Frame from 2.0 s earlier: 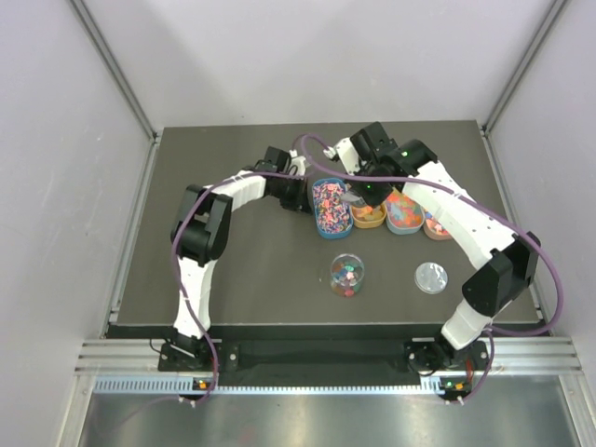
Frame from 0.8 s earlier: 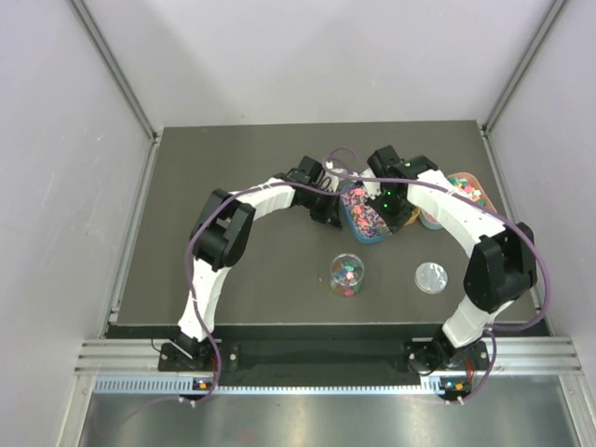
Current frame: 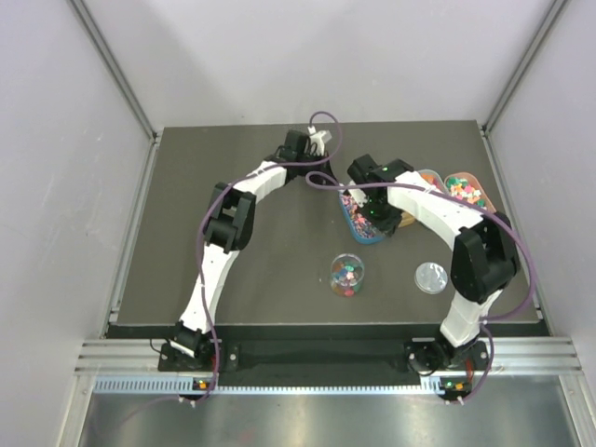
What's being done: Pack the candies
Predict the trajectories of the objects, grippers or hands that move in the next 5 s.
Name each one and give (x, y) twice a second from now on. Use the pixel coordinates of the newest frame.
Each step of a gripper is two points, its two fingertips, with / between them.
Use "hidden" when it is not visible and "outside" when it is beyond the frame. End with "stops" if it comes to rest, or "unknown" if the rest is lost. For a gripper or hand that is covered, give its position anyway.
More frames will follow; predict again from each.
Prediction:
blue candy tray: (361, 214) (359, 214) (352, 215) (349, 216) (349, 217) (354, 216) (358, 215) stops
robot's left gripper: (338, 184)/(338, 184) (346, 189)/(346, 189) (346, 188)/(346, 188) (334, 191)/(334, 191) (329, 215)/(329, 215) (340, 233)/(340, 233) (345, 239)/(345, 239) (323, 156)/(323, 156) (338, 185)/(338, 185) (344, 189)/(344, 189) (340, 207)/(340, 207)
robot's right gripper: (389, 234)/(390, 232) (383, 232)/(384, 230) (381, 244)/(382, 242) (379, 246)/(380, 244) (381, 246)/(383, 244) (385, 245)/(387, 243) (392, 240)/(393, 238) stops

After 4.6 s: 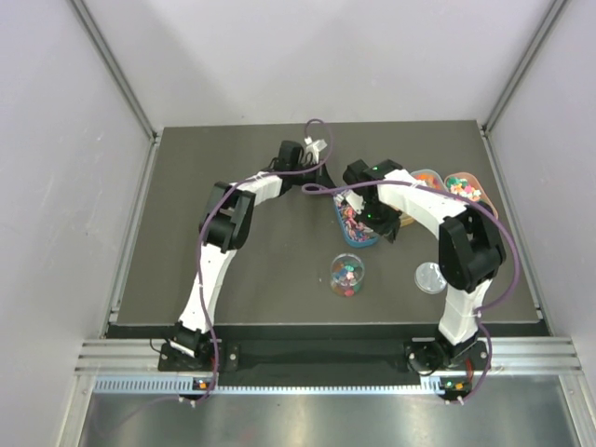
blue candy tray: (356, 217) (361, 214) (362, 212) (364, 208) (363, 207) (360, 207) (359, 209) (359, 210) (359, 210) (355, 205) (354, 206)
small metal scoop: (370, 229) (374, 227) (375, 226) (376, 223) (375, 223) (373, 223) (370, 224) (367, 225) (367, 227) (360, 221) (359, 221)
robot's left gripper: (341, 193)/(341, 193) (342, 208)/(342, 208) (344, 229)/(344, 229) (358, 234)/(358, 234) (357, 225)/(357, 225) (340, 154)/(340, 154) (349, 180)/(349, 180) (351, 184)/(351, 184) (343, 195)/(343, 195) (346, 201)/(346, 201) (342, 207)/(342, 207)
robot's right gripper: (391, 240)/(393, 239) (395, 239)/(397, 238) (395, 238)/(396, 236) (394, 232)/(395, 231) (394, 235)/(395, 233) (391, 238)/(393, 236) (382, 235)/(384, 234) (381, 244)/(383, 243) (379, 244)/(381, 243) (372, 237)/(374, 236) (372, 235)/(374, 234)

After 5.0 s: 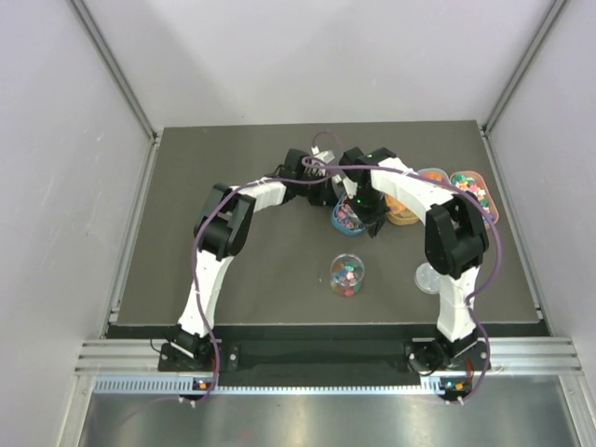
small metal scoop: (359, 221) (359, 222) (364, 218) (365, 215) (365, 214) (367, 215) (369, 217) (371, 217) (373, 214) (376, 211) (376, 202)
robot's left gripper: (342, 207)/(342, 207) (333, 234)/(333, 234) (338, 235)/(338, 235) (332, 225)/(332, 225) (326, 230)/(326, 230) (325, 230)/(325, 230) (324, 229)/(324, 229) (317, 234)/(317, 234) (309, 233)/(309, 233) (304, 231)/(304, 231) (301, 223)/(301, 223)
robot's right gripper: (372, 235)/(374, 234) (372, 235)/(374, 234) (378, 233)/(380, 232) (380, 234)/(382, 233) (381, 236)/(383, 235) (387, 243)/(388, 242) (385, 239)/(386, 238) (385, 240)/(387, 239) (384, 240)/(385, 239) (383, 238)/(385, 237) (389, 222)/(391, 221)

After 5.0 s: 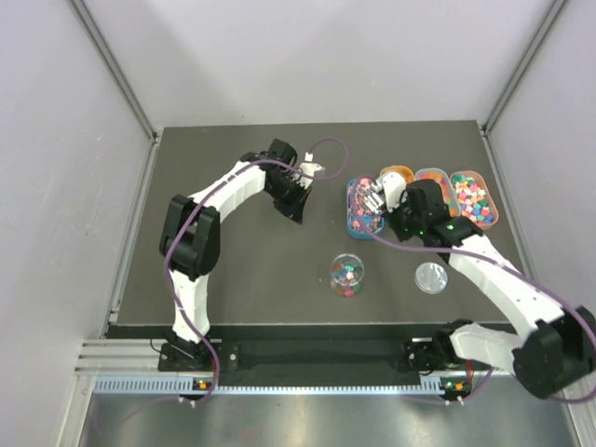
small metal scoop: (376, 201) (375, 245) (367, 265) (357, 271) (350, 264) (363, 243) (406, 199) (393, 191) (387, 190) (415, 195) (440, 199)
robot's left gripper: (300, 223)/(300, 223) (282, 209)/(282, 209) (281, 208)/(281, 208) (279, 214)/(279, 214) (281, 221)/(281, 221) (288, 184)/(288, 184) (319, 151)/(319, 151) (386, 174)/(386, 174) (391, 188)/(391, 188) (395, 189)/(395, 189) (349, 192)/(349, 192)
robot's right gripper: (390, 224)/(392, 222) (413, 256)/(414, 254) (410, 262)/(410, 260) (407, 263)/(407, 261) (399, 252)/(399, 249) (420, 242)/(421, 240) (449, 226)/(451, 225) (425, 220)/(427, 218) (416, 204)/(418, 202) (431, 208)/(432, 206) (467, 211)/(469, 209)

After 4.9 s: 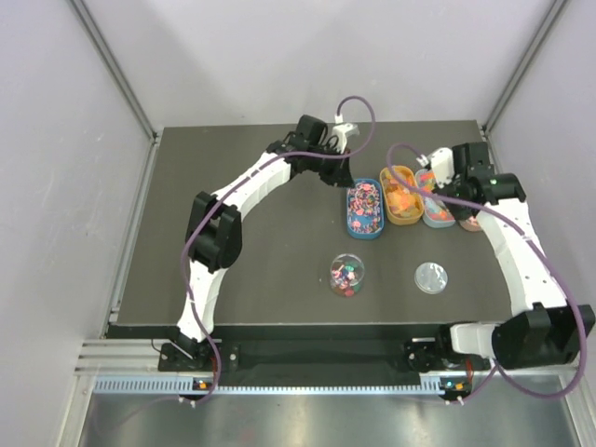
orange candy tray: (401, 195) (401, 195) (401, 195) (401, 195) (390, 195) (385, 196) stops
pale grey candy tray: (437, 197) (437, 197) (437, 197) (437, 197) (425, 197) (421, 197) stops
pink candy tray: (473, 199) (473, 199) (473, 199) (473, 199) (462, 199) (457, 200) stops
small metal scoop: (440, 199) hidden hidden hidden hidden hidden (472, 183) (447, 199) (428, 212) (425, 213) (420, 211)
robot's left gripper: (355, 187)/(355, 187) (338, 198)/(338, 198) (337, 205)/(337, 205) (339, 210)/(339, 210) (340, 220)/(340, 220) (333, 216)/(333, 216) (337, 145)/(337, 145) (350, 165)/(350, 165) (355, 165)/(355, 165) (340, 151)/(340, 151) (324, 152)/(324, 152)
robot's right gripper: (461, 212)/(463, 211) (490, 185)/(493, 184) (510, 191)/(512, 190) (509, 200)/(511, 199) (489, 200)/(491, 199) (488, 201)/(490, 200) (503, 191)/(505, 190) (462, 217)/(464, 216) (444, 227)/(446, 226) (443, 227)/(445, 226) (434, 225)/(436, 224)

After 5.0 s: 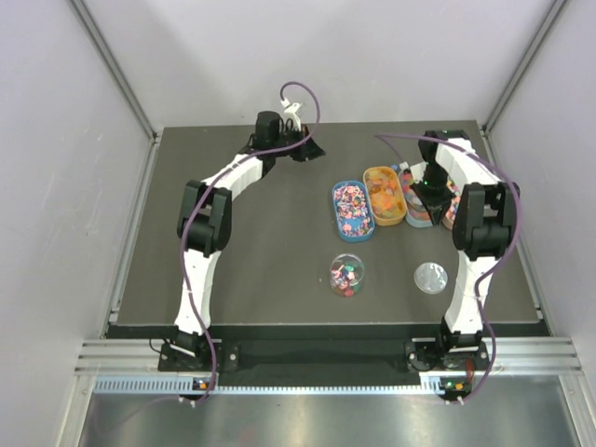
pale grey candy tray: (419, 197) (417, 195) (413, 192) (409, 190) stops
small metal scoop: (420, 210) (417, 207) (414, 204) (410, 200) (406, 198) (405, 194) (403, 190) (400, 196) (376, 249) (364, 256) (356, 262)
robot's left gripper: (324, 152)/(324, 152) (324, 155)/(324, 155) (324, 157)/(324, 157) (325, 158)/(325, 158) (328, 156)/(328, 156) (334, 162)/(334, 162) (327, 160)/(327, 160) (306, 156)/(306, 156) (297, 165)/(297, 165) (292, 171)/(292, 171) (287, 172)/(287, 172)
robot's right gripper: (434, 225)/(436, 224) (431, 228)/(433, 227) (428, 230)/(430, 229) (421, 232)/(423, 231) (416, 232)/(418, 231) (415, 232)/(417, 232) (416, 216)/(418, 215) (435, 220)/(436, 218) (422, 261)/(422, 259) (415, 261)/(415, 259) (411, 249)/(411, 247)

